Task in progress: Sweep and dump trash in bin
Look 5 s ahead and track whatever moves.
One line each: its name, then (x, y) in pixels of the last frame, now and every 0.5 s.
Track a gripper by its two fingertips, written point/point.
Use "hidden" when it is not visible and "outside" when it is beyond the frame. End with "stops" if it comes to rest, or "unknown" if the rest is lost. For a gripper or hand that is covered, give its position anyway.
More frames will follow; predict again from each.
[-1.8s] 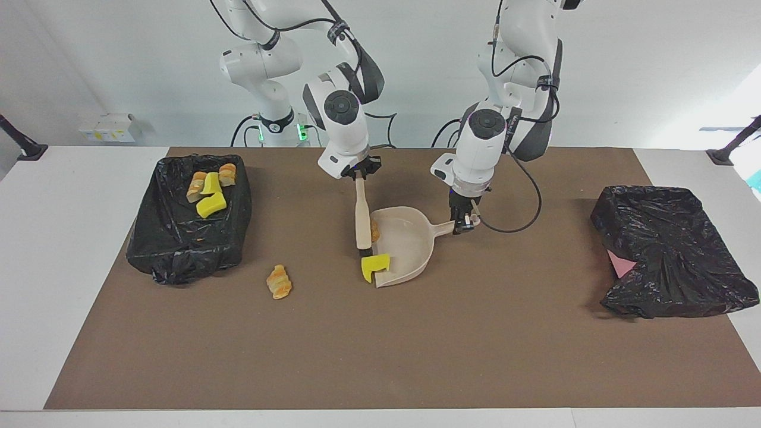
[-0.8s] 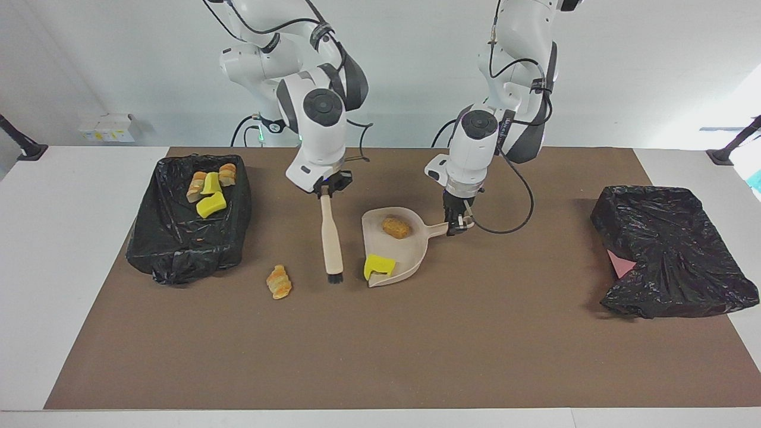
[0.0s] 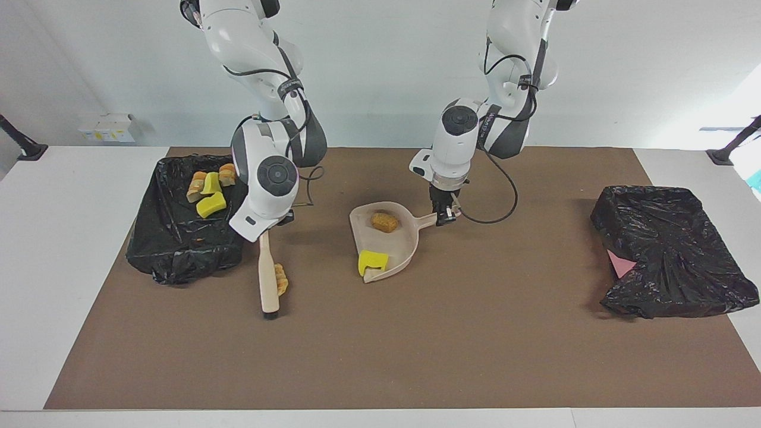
beige hand brush: (268, 273) (299, 268) (351, 237) (367, 216) (359, 203) (347, 202) (353, 198) (378, 187) (403, 173) (412, 176) (411, 176)
beige dustpan: (388, 238) (384, 233) (386, 231) (387, 231) (387, 234) (398, 241) (418, 252) (447, 261) (475, 255) (515, 243) (561, 232)
yellow sponge piece: (372, 262) (371, 254) (377, 246) (394, 237) (399, 242) (408, 250) (430, 263) (460, 271) (487, 267) (528, 256) (575, 245)
brown bread roll: (384, 221) (382, 214) (383, 213) (383, 215) (383, 218) (393, 224) (415, 235) (443, 242) (470, 237) (507, 224) (551, 213)
small croissant: (277, 279) (306, 275) hidden (359, 238) (366, 236) (378, 244) (398, 254) (426, 262) (453, 256) (494, 245) (539, 233)
robot's left gripper: (435, 217)/(439, 226) (432, 210)/(436, 218) (434, 209)/(438, 218) (434, 209)/(438, 218) (432, 212)/(436, 221) (446, 224)/(449, 233) (469, 235)/(473, 244) (497, 240)/(502, 250) (529, 238)/(534, 248) (566, 226)/(572, 236) (615, 211)/(623, 221)
robot's right gripper: (258, 227)/(268, 227) (287, 221)/(296, 220) (332, 194)/(340, 191) (348, 172)/(356, 169) (340, 161)/(349, 158) (330, 159)/(339, 157) (332, 158)/(341, 156) (368, 146)/(376, 145) (396, 136)/(404, 136) (406, 143)/(414, 143) (405, 144)/(413, 144)

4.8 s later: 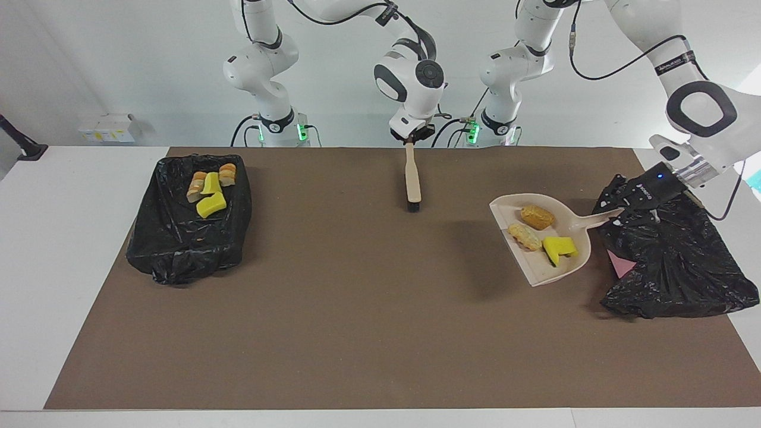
beige dustpan: (546, 235) (594, 225) (648, 220) (694, 216) (712, 209) (732, 202) (727, 194) (667, 217) (579, 241) (498, 254) (438, 276)
yellow sponge piece: (559, 248) (609, 236) (666, 227) (713, 219) (722, 218) (689, 235) (700, 239) hidden (700, 239) stops
brown bread roll: (536, 216) (584, 207) (636, 202) (679, 196) (678, 196) (640, 220) (640, 220) hidden (640, 220) stops
small croissant: (524, 237) (572, 226) (626, 222) (670, 221) (666, 229) (662, 253) (662, 253) hidden (662, 253) stops
robot's left gripper: (597, 216)/(604, 226) (650, 202)/(659, 212) (704, 187)/(714, 196) (753, 173)/outside outside outside outside (725, 158)/(739, 168) (615, 181)/(629, 188) (520, 192)/(534, 197) (439, 214)/(451, 217)
robot's right gripper: (405, 143)/(413, 143) (404, 144)/(412, 144) (404, 146)/(417, 147) (387, 170)/(411, 172) (328, 196)/(360, 202) (264, 179)/(302, 185) (232, 152)/(273, 159) (211, 133)/(252, 140) (188, 121)/(231, 127) stops

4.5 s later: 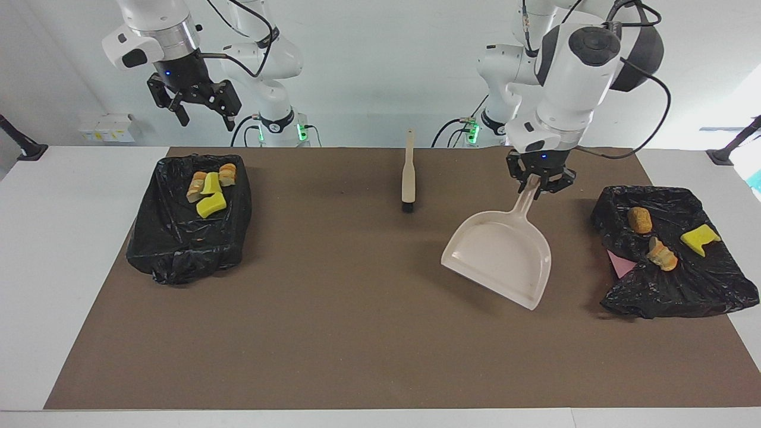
beige dustpan: (501, 253) (440, 275) (399, 288) (392, 289) stops
robot's left gripper: (524, 191)/(537, 197) (442, 213)/(454, 216) (399, 236)/(410, 238) (397, 238)/(425, 241) (448, 251)/(483, 251) (509, 252)/(547, 253) (565, 218)/(603, 220) (607, 194)/(648, 195) (592, 183)/(632, 185) (594, 156)/(634, 158) (593, 153)/(634, 156)

